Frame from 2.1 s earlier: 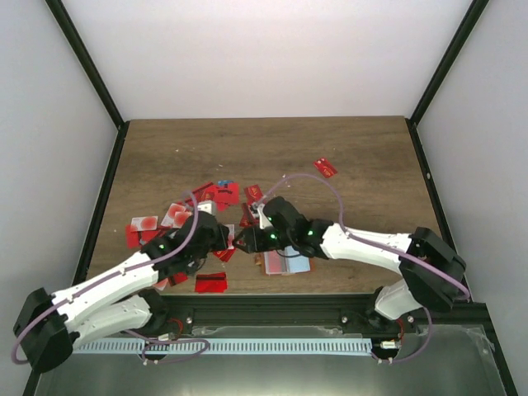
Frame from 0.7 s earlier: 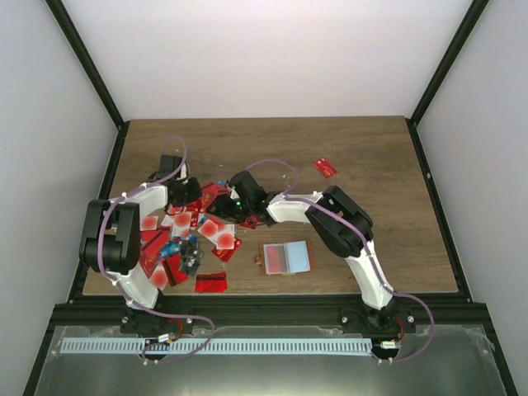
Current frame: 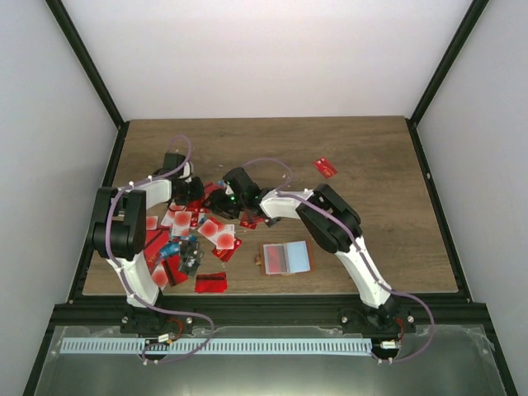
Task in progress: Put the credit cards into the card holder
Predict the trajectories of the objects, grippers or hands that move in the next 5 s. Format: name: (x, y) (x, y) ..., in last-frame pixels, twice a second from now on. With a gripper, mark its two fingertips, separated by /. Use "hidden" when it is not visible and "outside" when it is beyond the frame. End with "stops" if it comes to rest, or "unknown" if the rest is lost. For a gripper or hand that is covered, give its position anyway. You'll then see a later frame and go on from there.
red VIP card: (205, 202) (204, 202) (204, 201) (207, 202) (220, 205) (236, 209) (252, 213) (255, 218) (254, 218) (254, 214) (264, 224)
robot's left gripper: (201, 193)/(201, 193) (201, 193)/(201, 193) (201, 193)/(201, 193) (195, 197)/(199, 194) (184, 188)/(193, 184) (212, 200)/(219, 199) (242, 214)/(245, 217) (246, 217)/(246, 221) (248, 219)/(248, 221) (251, 222)/(251, 222) (263, 226)/(263, 226)
robot's right gripper: (203, 205)/(213, 210) (202, 203)/(210, 209) (204, 206)/(206, 208) (207, 208)/(207, 208) (214, 207)/(214, 207) (249, 209)/(249, 209) (262, 221)/(262, 221) (263, 225)/(263, 225) (263, 226)/(263, 226) (262, 223)/(262, 223) (281, 217)/(293, 216)

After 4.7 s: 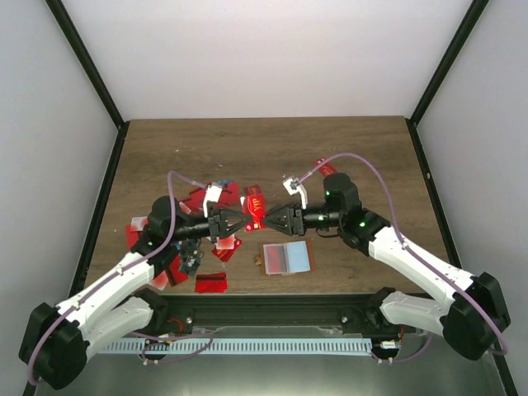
red VIP card: (253, 212) (273, 235) (283, 250) (277, 253) (278, 258) (278, 263) (274, 267) (277, 268) (278, 265) stops
robot's left gripper: (252, 219)/(252, 219) (276, 241)/(276, 241) (284, 254)/(284, 254) (276, 257)/(276, 257) (280, 263)/(280, 263) (281, 266)/(281, 266) (274, 272)/(274, 272) (275, 271)/(275, 271) (277, 267)/(277, 267) (279, 266)/(279, 266) (282, 266)/(282, 266)
robot's right gripper: (263, 221)/(266, 217) (299, 228)/(316, 231) (307, 246)/(321, 250) (303, 247)/(313, 250) (305, 248)/(310, 250) (305, 250)/(310, 252) (305, 250)/(310, 252) (304, 250)/(309, 252) (304, 250)/(309, 252) (304, 251)/(309, 252) (303, 253)/(313, 256)

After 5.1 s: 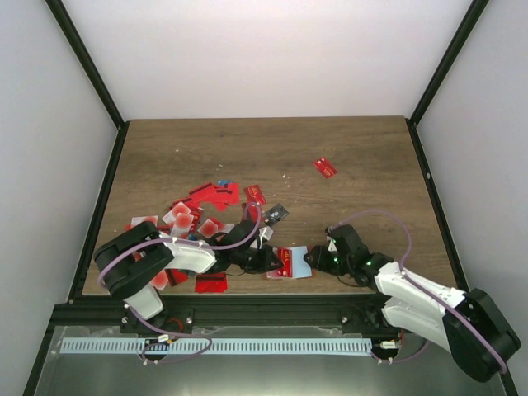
brown card holder with clear sleeves: (288, 262) (281, 264) (279, 264) stops
robot's right gripper: (304, 258)/(313, 260) (305, 268)/(306, 268) (302, 268)/(303, 268) (302, 268)/(302, 268) (302, 268)/(302, 268) (301, 268)/(301, 268) (301, 269)/(301, 269) (301, 264)/(307, 265) (293, 267)/(298, 268) stops

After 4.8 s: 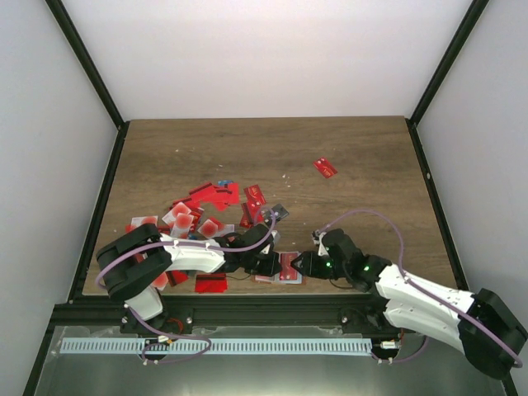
red VIP card: (288, 266) (288, 266) (289, 266) hidden hidden (268, 265) stops
robot's left gripper: (281, 269)/(281, 269) (281, 269)/(281, 269) (283, 269)/(283, 269) (273, 257)/(273, 257) (223, 246)/(230, 245) (199, 243)/(211, 239) (187, 250)/(190, 248) (175, 266)/(183, 259) (175, 268)/(184, 260) (177, 268)/(188, 258) (184, 261)/(195, 251)
robot's right gripper: (291, 264)/(300, 265) (291, 268)/(299, 270) (288, 269)/(295, 271) (273, 264)/(280, 264) (243, 251)/(252, 251) (227, 239)/(236, 238) (211, 244)/(218, 242) (196, 255)/(203, 253) (196, 259)/(201, 257) (196, 256)/(201, 254) (199, 253)/(203, 252)

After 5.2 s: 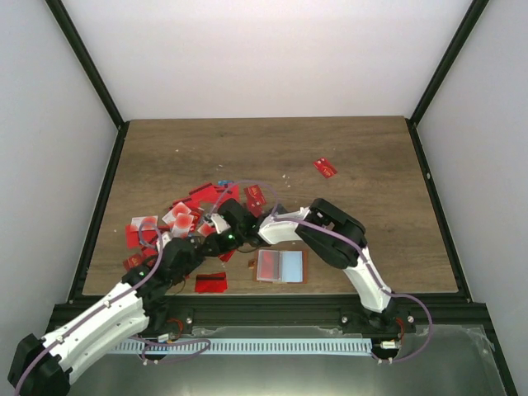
black card: hidden (197, 243) (200, 243) (207, 242) (206, 242) (205, 242) (204, 243) (207, 245) (217, 250) stops
robot's left gripper: (187, 260)/(198, 251) (196, 255)/(204, 248) (200, 252)/(205, 248) (208, 245)/(212, 242) (203, 248)/(209, 245) (184, 248)/(198, 237) (191, 232)/(207, 224) (198, 233)/(213, 226) (204, 239)/(215, 231) (204, 247)/(217, 240) (212, 242)/(223, 235)
robot's right gripper: (201, 253)/(205, 251) (207, 249)/(211, 249) (210, 247)/(213, 247) (211, 251)/(214, 251) (213, 250)/(215, 250) (216, 245)/(219, 244) (214, 246)/(220, 246) (208, 241)/(214, 241) (214, 236)/(220, 237) (220, 236)/(226, 236) (220, 236)/(225, 236)

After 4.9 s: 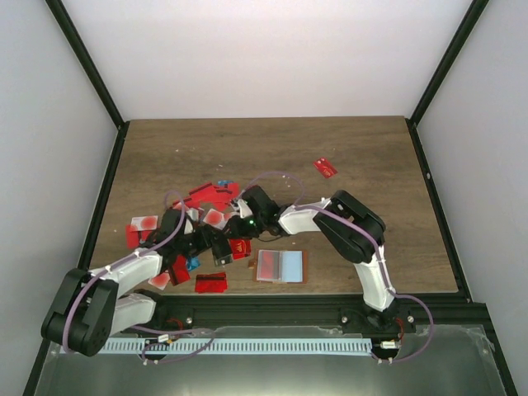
red card with black stripe: (211, 282) (211, 282) (211, 282) (211, 282) (211, 282) (210, 286) (210, 286) (210, 286) (210, 286) (214, 283) (225, 281)
blue card: (190, 263) (190, 263) (190, 263) (191, 259) (199, 247) (196, 238) hidden (172, 243) stops
robot's left gripper: (212, 241)/(223, 234) (215, 239)/(225, 233) (187, 255)/(201, 246) (154, 262)/(174, 241) (173, 256)/(187, 241) (209, 265)/(222, 253) (191, 265)/(209, 254) (183, 290)/(199, 277) (192, 284)/(205, 272) (199, 278)/(209, 269) (212, 279)/(221, 271)
robot's right gripper: (220, 236)/(225, 236) (219, 243)/(224, 243) (220, 258)/(226, 257) (235, 270)/(244, 267) (236, 267)/(244, 264) (237, 265)/(245, 263) (229, 269)/(236, 267) (205, 264)/(211, 262) (206, 272)/(212, 271) (211, 269)/(217, 267) (235, 278)/(242, 276)

